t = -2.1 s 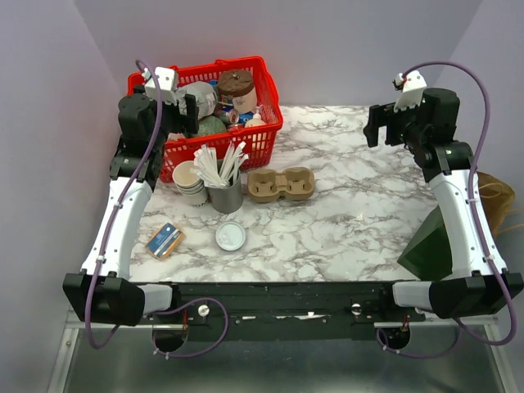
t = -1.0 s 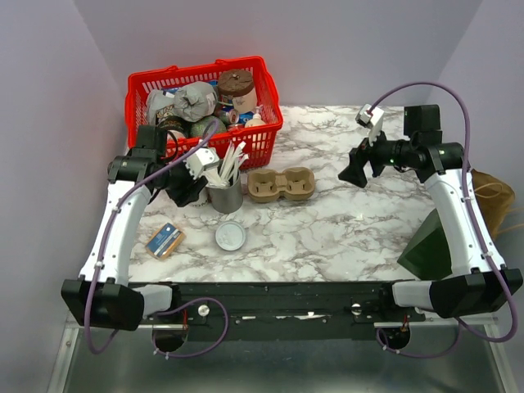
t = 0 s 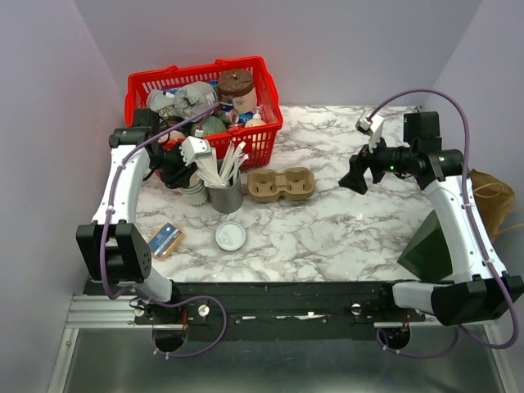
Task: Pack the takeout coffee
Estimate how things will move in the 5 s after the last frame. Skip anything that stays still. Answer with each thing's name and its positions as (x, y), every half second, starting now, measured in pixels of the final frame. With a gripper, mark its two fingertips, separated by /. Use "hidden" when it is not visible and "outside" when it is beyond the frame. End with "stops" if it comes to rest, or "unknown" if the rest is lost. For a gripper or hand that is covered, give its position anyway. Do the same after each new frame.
stack of white paper cups: (190, 183) (190, 183) (188, 191) (183, 194) (171, 192) (169, 180) (171, 194) stops
dark paper coffee cup: (188, 179) (188, 179) (186, 184) (180, 187) (169, 185) (167, 174) (168, 186) (171, 169) (205, 107) (253, 159) (293, 224)
robot's left gripper: (186, 175)/(190, 185) (189, 178)/(191, 185) (190, 186)/(190, 186) (180, 182)/(180, 182) (171, 185)/(171, 185) (166, 173)/(166, 173) (170, 182)/(170, 182) (161, 163)/(161, 163) (191, 120)/(191, 120) (277, 191)/(277, 191) (298, 228)/(298, 228)
robot's right gripper: (340, 182)/(355, 161) (340, 184)/(355, 163) (340, 184)/(355, 163) (340, 183)/(355, 163) (337, 179)/(352, 160) (335, 176)/(350, 158) (333, 174)/(348, 156) (333, 173)/(348, 156) (335, 164)/(352, 148) (377, 118)/(410, 111) (382, 113)/(415, 107)

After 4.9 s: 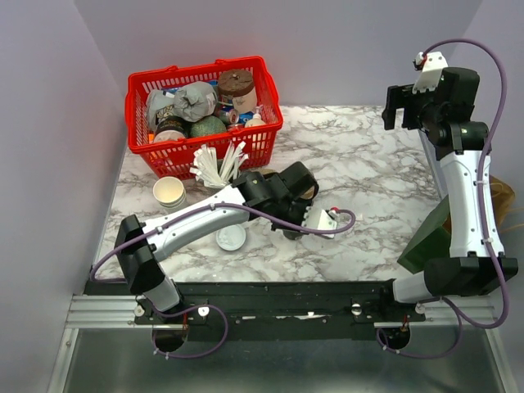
dark paper coffee cup: (293, 224) hidden (305, 227) stops
robot's left gripper: (295, 226)/(295, 226) (309, 227)/(309, 227) (306, 231)/(306, 231) (305, 229)/(303, 236) (265, 200)/(264, 212) (237, 234)/(237, 243) (235, 246)/(236, 253) (238, 247)/(238, 253) (239, 248)/(239, 252) (239, 250)/(239, 250) (237, 248)/(237, 248)
robot's right gripper: (384, 114)/(416, 108) (380, 119)/(412, 112) (375, 125)/(406, 118) (374, 126)/(404, 118) (357, 147)/(379, 129) (341, 160)/(359, 141) (340, 165)/(358, 147) stops

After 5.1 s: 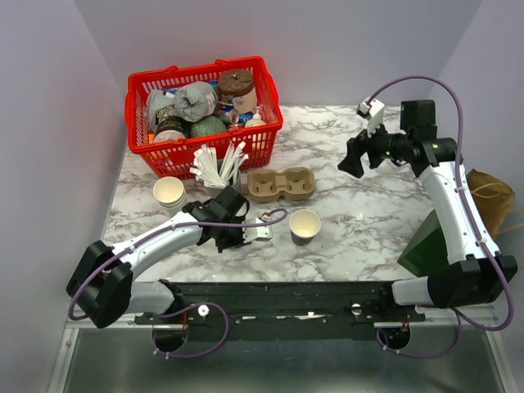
white plastic cup lid: hidden (235, 234) hidden hidden hidden hidden hidden (236, 234) (244, 225) (278, 183) (309, 196)
robot's left gripper: (236, 247)/(236, 247) (240, 236)/(240, 236) (241, 237)/(240, 244) (239, 241)/(238, 250) (238, 243)/(238, 251) (239, 247)/(238, 249) (239, 247)/(239, 247) (236, 245)/(236, 245) (241, 238)/(241, 238) (279, 195)/(279, 195) (306, 205)/(306, 205)
robot's right gripper: (339, 166)/(357, 148) (339, 165)/(356, 147) (337, 169)/(354, 151) (337, 172)/(353, 154) (336, 172)/(352, 154) (335, 172)/(351, 154) (335, 172)/(351, 154) (333, 173)/(349, 155) (332, 173)/(348, 155) (335, 170)/(353, 150) (326, 202)/(338, 185)

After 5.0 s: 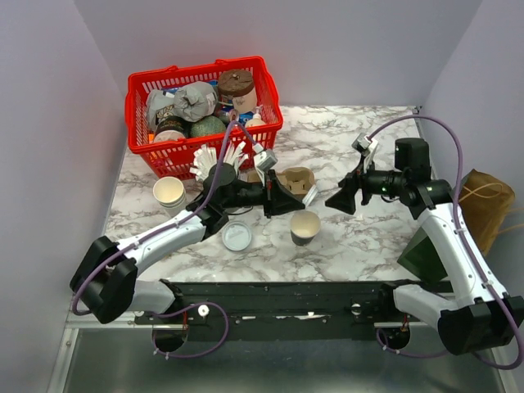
white plastic cup lid: (309, 196) (312, 217) (313, 218) (311, 215) (309, 216) (307, 216) (308, 216) (312, 216) hidden (290, 211) (288, 214)
robot's left gripper: (306, 205)/(306, 205) (309, 223)/(309, 223) (312, 221)/(312, 221) (307, 218)/(307, 218) (306, 219)/(306, 219) (303, 218)/(304, 218) (303, 219)/(303, 219) (311, 216)/(311, 216) (292, 215)/(292, 215) (282, 220)/(282, 220) (280, 224)/(280, 224)
robot's right gripper: (326, 202)/(338, 185) (324, 214)/(333, 195) (323, 218)/(331, 199) (321, 216)/(329, 199) (320, 213)/(328, 197) (317, 214)/(325, 198) (316, 210)/(323, 192) (323, 213)/(318, 191) (323, 220)/(317, 199) (309, 223)/(303, 204) (300, 220)/(295, 206)

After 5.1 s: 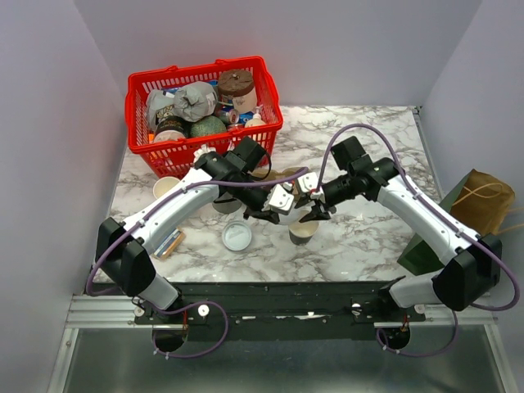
white plastic cup lid: (288, 214) (288, 214) (288, 214) (292, 211) (298, 208) (301, 213) (303, 216) stops
robot's left gripper: (280, 224)/(280, 224) (280, 223)/(280, 223) (280, 222)/(280, 222) (275, 201)/(278, 229) (280, 183)/(289, 211) (287, 187)/(295, 215) (293, 189)/(301, 216) (294, 191)/(301, 218) (295, 194)/(302, 221) (295, 195)/(302, 222) (296, 199)/(304, 225)
robot's right gripper: (299, 222)/(294, 209) (297, 224)/(293, 214) (295, 220)/(295, 219) (305, 211)/(305, 211) (305, 210)/(305, 210) (306, 209)/(306, 209) (307, 209)/(307, 209) (309, 208)/(309, 208) (311, 208)/(311, 208) stops

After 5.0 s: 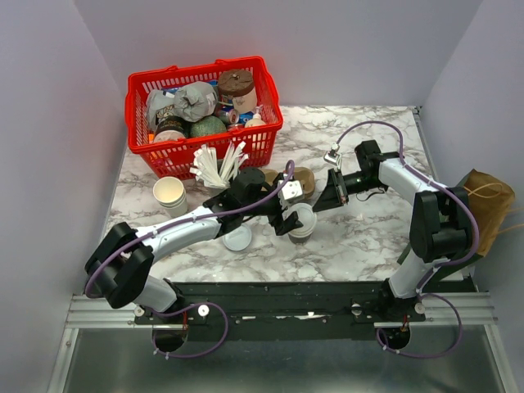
robot's left gripper: (296, 199)/(304, 225) (298, 201)/(304, 227) (298, 202)/(304, 227) (298, 205)/(304, 230) (300, 205)/(306, 229) (296, 199)/(305, 219) (298, 200)/(307, 219) (299, 198)/(308, 215) (300, 198)/(309, 214) (300, 195)/(309, 210) (299, 186)/(310, 202)

